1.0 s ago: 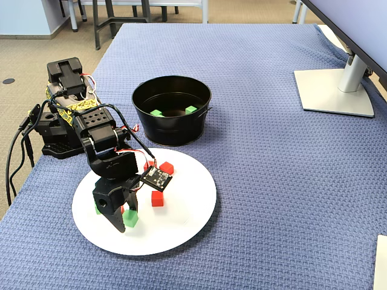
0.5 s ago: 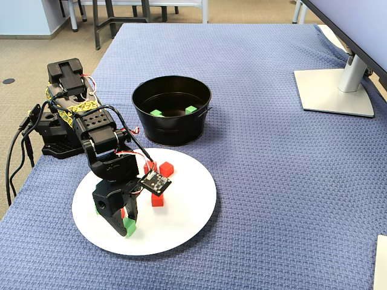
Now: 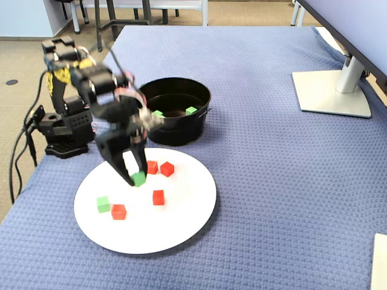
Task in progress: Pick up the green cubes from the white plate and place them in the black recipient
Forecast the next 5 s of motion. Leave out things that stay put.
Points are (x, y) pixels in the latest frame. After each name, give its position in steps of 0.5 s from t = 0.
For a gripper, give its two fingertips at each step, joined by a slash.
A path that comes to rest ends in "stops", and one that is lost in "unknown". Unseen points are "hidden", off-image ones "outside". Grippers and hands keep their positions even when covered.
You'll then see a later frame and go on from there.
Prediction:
green cube: (138, 178) (154, 109) (168, 86) (176, 109) (174, 111) (172, 112) stops
green cube: (102, 205) (102, 205) (102, 205) (102, 205) (102, 205) (102, 205) (102, 205) (102, 205) (102, 205) (101, 206) (107, 179)
gripper: (135, 186)/(138, 184) (159, 103)/(161, 101) (167, 83)/(171, 79) (167, 93)/(182, 85) (123, 134)/(144, 135) (111, 171)/(132, 171) (96, 174)/(117, 169) (92, 196)/(113, 189) (91, 209)/(111, 201) (92, 214)/(107, 208) (98, 195)/(101, 194)

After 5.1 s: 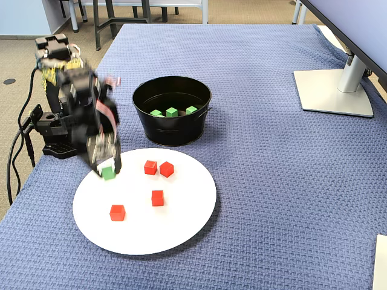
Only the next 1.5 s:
green cube: (108, 173) (147, 106) hidden (182, 116)
gripper: (103, 181)/(106, 180) (144, 110)/(146, 109) (175, 93)/(180, 90) (158, 103)/(163, 99)

